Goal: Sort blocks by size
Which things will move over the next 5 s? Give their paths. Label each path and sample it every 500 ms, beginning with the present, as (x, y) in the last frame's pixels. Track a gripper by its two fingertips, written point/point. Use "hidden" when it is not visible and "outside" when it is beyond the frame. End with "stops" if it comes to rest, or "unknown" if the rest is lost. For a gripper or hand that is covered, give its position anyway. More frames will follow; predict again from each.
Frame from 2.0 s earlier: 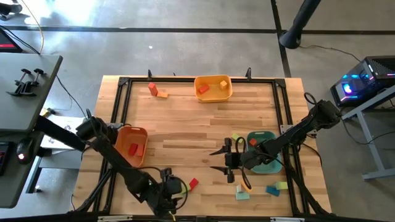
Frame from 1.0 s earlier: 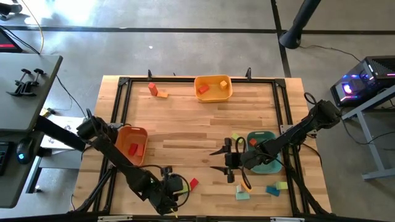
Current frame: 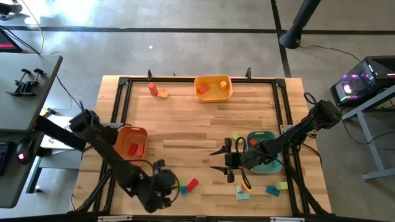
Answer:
long green block: (181, 183) hidden hidden hidden hidden hidden (138, 139) stops
robot's left gripper: (177, 179)/(178, 185) (143, 147)/(146, 151) (131, 143)/(135, 146) (130, 139)/(137, 143) (166, 136)/(171, 144) (192, 144)/(195, 154) (200, 146)/(202, 155) (201, 141)/(204, 151) stops
robot's right gripper: (210, 166)/(210, 155) (210, 166)/(210, 155) (210, 166)/(210, 155) (211, 166)/(210, 155) (215, 173)/(214, 162) (238, 188)/(238, 176) (255, 213)/(258, 205) (248, 220)/(251, 211) (248, 218)/(251, 208) (241, 216)/(241, 203) (233, 181)/(236, 170)

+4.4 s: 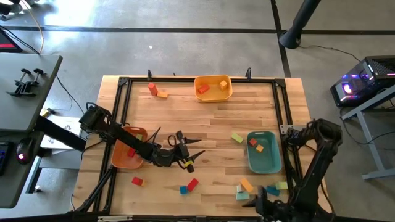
long green block: (281, 186) hidden hidden hidden hidden hidden hidden hidden (235, 125) (217, 98) (212, 89)
robot's left gripper: (201, 141)/(205, 150) (201, 141)/(205, 150) (200, 141)/(204, 151) (200, 141)/(204, 151) (200, 141)/(204, 150) (200, 141)/(203, 150) (201, 142)/(204, 151) (201, 142)/(204, 151) (196, 138)/(200, 148) (182, 134)/(187, 143) (179, 133)/(185, 142)
robot's right gripper: (242, 219)/(242, 206) (233, 184)/(236, 173) (241, 183)/(244, 170) (264, 187)/(269, 175) (283, 190)/(283, 177) (282, 189)/(282, 176) (282, 191)/(281, 182) (278, 186)/(279, 180) (243, 136)/(245, 131) (213, 97)/(216, 94) (212, 92)/(216, 88)

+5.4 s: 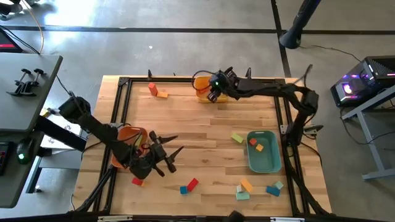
robot's left gripper: (178, 137)/(184, 146) (171, 136)/(178, 143) (190, 131)/(194, 140) (196, 138)/(199, 148) stops
robot's right gripper: (212, 86)/(216, 82) (214, 130)/(216, 124) (230, 176)/(229, 169) (237, 181)/(236, 173) (267, 191)/(270, 183) (275, 188)/(282, 183) (274, 185)/(281, 180) (274, 189)/(281, 183) (273, 188)/(276, 185) (260, 163)/(264, 159) (259, 157)/(263, 152)

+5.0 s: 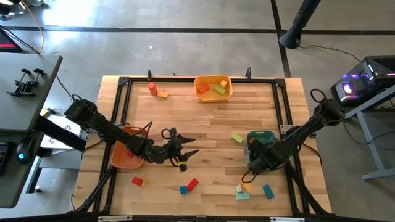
long green block: (237, 138) (237, 138) (237, 138) (237, 138) (237, 138) (238, 138) (240, 139) (246, 137) stops
robot's left gripper: (196, 140)/(199, 150) (196, 140)/(199, 150) (198, 138)/(201, 148) (199, 129)/(203, 138) (198, 127)/(202, 136) (197, 132)/(201, 141) stops
robot's right gripper: (259, 157)/(263, 152) (249, 154)/(253, 147) (236, 151)/(240, 143) (221, 145)/(224, 138) (222, 135)/(224, 129) (226, 135)/(228, 128) (231, 139)/(234, 133) (236, 139)/(238, 132) (238, 140)/(239, 133) (236, 140)/(238, 132) (238, 137)/(240, 127)

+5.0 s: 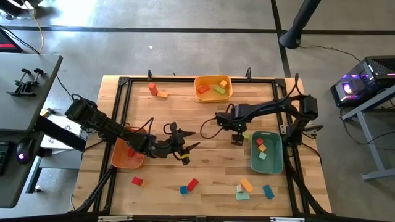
long green block: (244, 136) hidden hidden (220, 139) (215, 152) (214, 150) (207, 147) (179, 138) hidden hidden hidden
robot's left gripper: (196, 133)/(200, 142) (195, 134)/(199, 142) (191, 137)/(195, 146) (203, 149)/(204, 159) (214, 145)/(216, 157) (214, 145)/(216, 156) (213, 146)/(214, 150) (180, 135)/(182, 139) (136, 141)/(140, 143) (128, 146)/(132, 148) (129, 143)/(134, 144)
robot's right gripper: (238, 137)/(240, 127) (239, 137)/(240, 132) (220, 134)/(221, 129) (221, 142)/(220, 136) (213, 154)/(212, 148) (211, 152)/(211, 146) (211, 155)/(211, 144) (219, 155)/(219, 141) stops

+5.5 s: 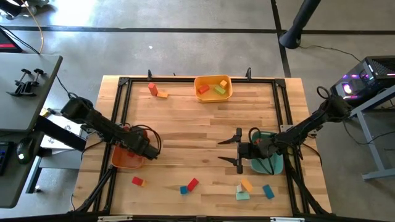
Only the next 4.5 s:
long red-orange block: (152, 89) (152, 89) (152, 89) (152, 89) (152, 89) hidden (152, 89) (153, 88) (156, 88) (167, 85)
robot's left gripper: (127, 143)/(132, 144) (125, 142)/(133, 144) (152, 126)/(159, 130) (165, 107)/(172, 111) (165, 87)/(174, 93) (153, 77)/(163, 83) (149, 81)/(159, 85) (147, 86)/(157, 88) (152, 86)/(161, 89) (159, 86)/(166, 90)
robot's right gripper: (218, 157)/(218, 144) (218, 157)/(218, 145) (217, 155)/(217, 143) (217, 159)/(217, 147) (217, 160)/(217, 148) (218, 162)/(218, 150) (221, 159)/(223, 147) (217, 147)/(221, 136) stops

